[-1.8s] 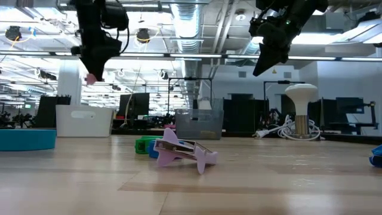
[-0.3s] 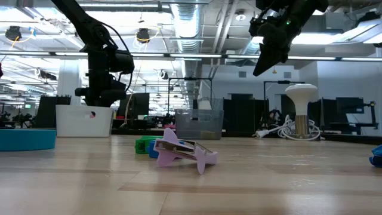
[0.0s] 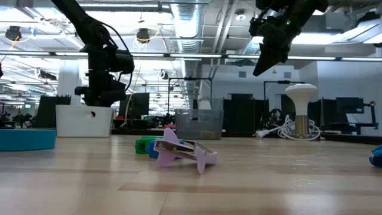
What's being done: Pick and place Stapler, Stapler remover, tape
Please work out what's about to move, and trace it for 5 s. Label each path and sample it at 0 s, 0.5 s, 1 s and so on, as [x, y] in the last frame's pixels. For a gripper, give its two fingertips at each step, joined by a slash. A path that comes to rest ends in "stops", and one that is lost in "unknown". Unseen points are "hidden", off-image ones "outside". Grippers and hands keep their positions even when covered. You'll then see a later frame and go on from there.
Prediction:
robot's left gripper: [97, 119]/[103, 121] [101, 116]/[106, 117] [120, 73]/[122, 71] [117, 49]/[116, 45] [114, 58]/[114, 56] [110, 47]/[109, 45] [60, 70]/[58, 69] [55, 86]/[44, 83] [53, 109]/[37, 107] [61, 118]/[41, 117] [53, 131]/[33, 132]
robot's right gripper: [254, 76]/[254, 76] [251, 72]/[251, 72] [245, 57]/[245, 57] [243, 53]/[243, 53] stops

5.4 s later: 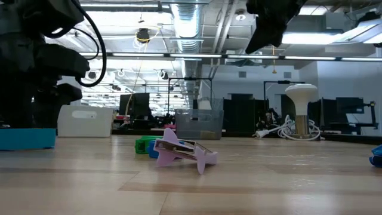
teal tape roll: [25, 139] [27, 137] [64, 110] [135, 54] [171, 16] [179, 9] [185, 8] [184, 3] stops
robot's left gripper: [48, 140]/[28, 141] [48, 149]/[43, 149] [83, 115]/[82, 114] [152, 56]/[153, 54] [174, 23]/[174, 21] [183, 25]/[183, 23] [188, 15]/[188, 13] [188, 10]/[188, 8] stops
robot's right gripper: [246, 53]/[246, 53] [253, 57]/[253, 57] [253, 54]/[253, 54] [262, 26]/[262, 26] outside outside outside outside outside outside/[190, 3] outside

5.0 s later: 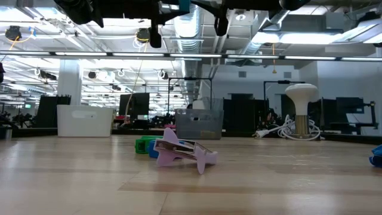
teal tape roll: [184, 1] [184, 1] [184, 1] [184, 1] [194, 4] [204, 8] [263, 3] [314, 9] [353, 24] hidden hidden
robot's left gripper: [188, 10]/[188, 8] [188, 10]/[188, 8] [188, 13]/[188, 11] [188, 11]/[188, 8] [186, 13]/[187, 4] [172, 7]/outside [163, 13]/[163, 5] stops
robot's right gripper: outside outside outside outside outside outside outside outside/[311, 2] [362, 16]/[363, 18] outside outside

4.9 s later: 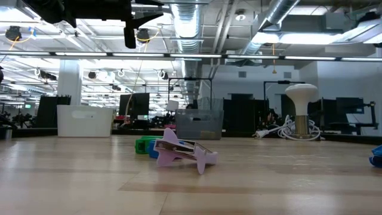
robot's left gripper: [163, 13]/[163, 5] [163, 13]/[163, 5] [163, 13]/[163, 5] [163, 13]/[163, 5] [163, 13]/[163, 5] [164, 8]/[164, 0] outside outside stops
robot's right gripper: outside outside outside outside outside [346, 13]/[340, 27] [280, 27]/[279, 37] [322, 50]/[312, 61] [374, 94]/[359, 104] outside/[368, 118] outside

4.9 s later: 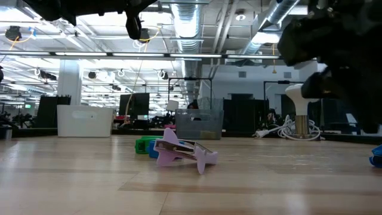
small blue stapler: [378, 156] [378, 156] [378, 156] [379, 157] [380, 157] [372, 149] [350, 127] [291, 102] [262, 92] [227, 76] [209, 74]
robot's right gripper: outside/[378, 136] outside outside/[380, 141] outside outside outside [343, 131]/[339, 133] [290, 105]/[289, 108] [262, 94]/[262, 97] [224, 75]/[225, 77] [206, 76]/[207, 78]

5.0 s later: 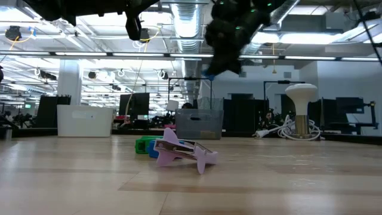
small blue stapler: [209, 74] [189, 99] [191, 113] [192, 118] [193, 123] [193, 126] [193, 128] stops
robot's right gripper: [206, 76]/[207, 78] [185, 100]/[187, 101] [189, 111]/[190, 112] [195, 113]/[197, 115] [193, 112]/[196, 115] [189, 106]/[192, 109] [191, 80]/[193, 83] [197, 69]/[198, 72] [203, 66]/[204, 70] [203, 60]/[203, 65] [209, 37]/[209, 41]

